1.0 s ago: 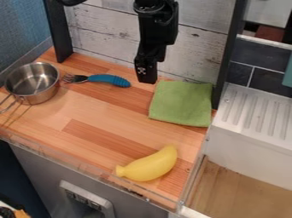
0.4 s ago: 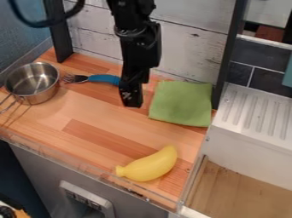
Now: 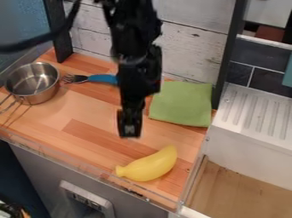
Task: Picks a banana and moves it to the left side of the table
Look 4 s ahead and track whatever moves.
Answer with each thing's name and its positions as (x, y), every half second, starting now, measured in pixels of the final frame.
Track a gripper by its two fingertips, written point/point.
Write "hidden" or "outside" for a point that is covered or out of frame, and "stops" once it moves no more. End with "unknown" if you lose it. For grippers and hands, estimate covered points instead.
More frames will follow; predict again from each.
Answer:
yellow banana: (150, 167) (150, 167) (150, 167) (148, 164) (140, 150) (109, 120) (85, 114) (62, 109) (47, 106)
black robot gripper: (130, 137)/(129, 128) (145, 169)/(128, 140) (155, 186)/(136, 154) (154, 180)/(142, 159) (145, 167)/(136, 147) (112, 137)/(105, 119) (90, 128)/(83, 111) (68, 120)/(61, 104) (55, 115)/(48, 100)

